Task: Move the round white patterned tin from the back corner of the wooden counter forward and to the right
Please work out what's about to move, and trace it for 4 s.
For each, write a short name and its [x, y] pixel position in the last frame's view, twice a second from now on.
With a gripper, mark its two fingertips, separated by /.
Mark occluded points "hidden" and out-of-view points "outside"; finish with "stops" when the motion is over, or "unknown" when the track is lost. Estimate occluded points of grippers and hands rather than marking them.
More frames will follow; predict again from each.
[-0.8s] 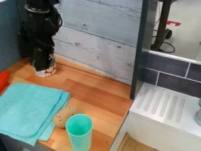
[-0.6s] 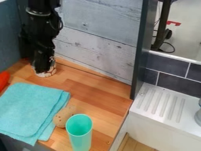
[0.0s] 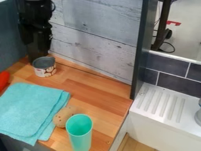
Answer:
round white patterned tin: [45, 67] [45, 67] [45, 67] [45, 67] [45, 67] [48, 73] [75, 79] [76, 81] [78, 84]
black robot gripper: [40, 57]/[35, 52] [35, 58]/[22, 54] [37, 64]/[23, 60] [43, 64]/[27, 62] [44, 66]/[28, 64] [47, 73]/[32, 72] [74, 80]/[61, 79] [71, 72]/[57, 70] [67, 64]/[53, 60]

